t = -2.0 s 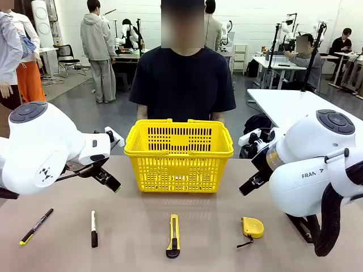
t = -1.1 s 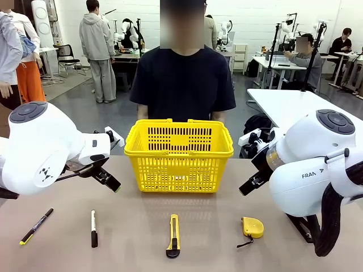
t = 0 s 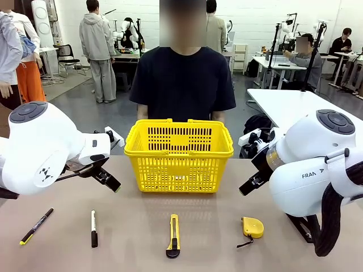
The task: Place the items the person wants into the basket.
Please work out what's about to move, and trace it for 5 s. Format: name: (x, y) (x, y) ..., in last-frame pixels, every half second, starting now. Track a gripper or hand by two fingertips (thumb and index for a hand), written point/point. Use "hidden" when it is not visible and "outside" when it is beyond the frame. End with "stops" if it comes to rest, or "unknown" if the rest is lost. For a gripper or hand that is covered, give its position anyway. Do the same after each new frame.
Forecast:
hand on the left: outside outside outside outside outside outside outside outside outside (122, 74)/(124, 78) (106, 111)/(103, 123)
robot's left gripper: (116, 189)/(98, 176) (114, 190)/(96, 177) (93, 155)/(73, 136) (76, 131)/(53, 108) (75, 131)/(53, 108) (58, 97)/(48, 89) outside outside outside outside outside
robot's right gripper: (261, 179)/(242, 191) (263, 180)/(244, 193) (292, 141)/(266, 158) (327, 118)/(296, 142) (328, 118)/(297, 141) (342, 91)/(316, 108) outside outside outside stops

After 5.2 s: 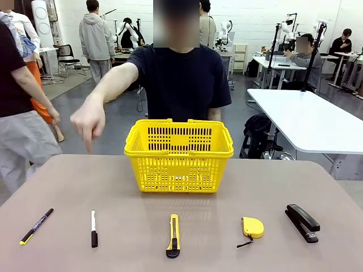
hand on the left: (96, 136)/(90, 152) (94, 141)/(89, 159) (92, 147)/(88, 166) (92, 148)/(89, 169) (96, 144)/(92, 165) (99, 143)/(95, 163) (101, 143)/(97, 163) (102, 143)/(98, 164) (103, 143)/(98, 163) (105, 141)/(101, 158) (117, 135)/(113, 143)
robot's left gripper: outside outside outside outside (19, 115)/outside (68, 169)/(27, 167) (78, 179)/(37, 181) (78, 180)/(37, 181) (80, 193)/(39, 196) (94, 200)/(57, 209) (102, 205)/(69, 212)

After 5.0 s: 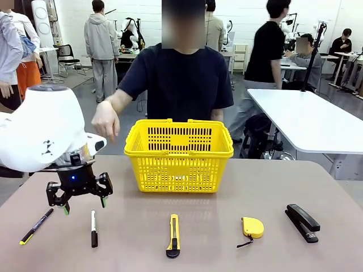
white marker with black cap: (94, 229) (94, 229) (94, 229) (91, 230) (87, 231) (88, 227) (65, 183) (60, 178) (55, 174) (50, 169) (89, 147)
robot's left gripper: (102, 205)/(69, 212) (101, 221)/(69, 226) (96, 232)/(76, 236) (96, 233)/(77, 236) (90, 234)/(84, 235) (92, 232)/(87, 233) (73, 189)/(67, 189) (54, 175)/(48, 175) (53, 174)/(46, 174) (53, 174)/(46, 174) (88, 141)/(84, 139)

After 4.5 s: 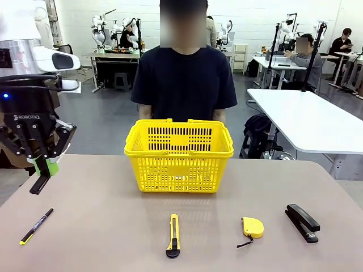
white marker with black cap: (50, 169) (89, 147) (129, 125) (140, 126) (152, 127) (164, 128) (164, 132) (164, 137) (165, 145) (167, 163) (168, 181)
robot's left gripper: (53, 174)/(46, 174) (88, 141)/(84, 139) (126, 129)/(123, 127) (160, 130)/(157, 128) (161, 131)/(159, 129) (162, 131)/(159, 130) (165, 125)/(163, 124) (163, 133)/(161, 132) (160, 146)/(158, 145) (165, 152)/(155, 144) (164, 151)/(155, 143)

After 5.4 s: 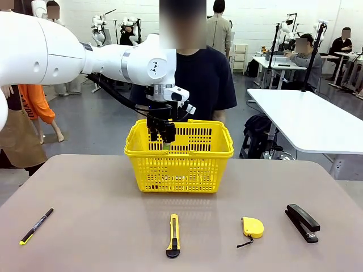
robot's left gripper: (165, 151)/(153, 141) (167, 136)/(153, 127) (139, 114)/(119, 103) (94, 135)/(73, 122) (89, 137)/(68, 125) (90, 136)/(69, 124) (90, 136)/(69, 124) (88, 135)/(69, 123) (5, 119)/(9, 105) outside outside

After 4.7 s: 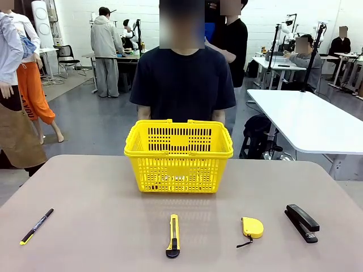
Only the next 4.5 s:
hand on the right: outside outside outside outside outside (250, 84)/(261, 87) (275, 130)/(284, 142) (286, 150)/(295, 166) (283, 147)/(292, 163) (279, 146)/(288, 162)

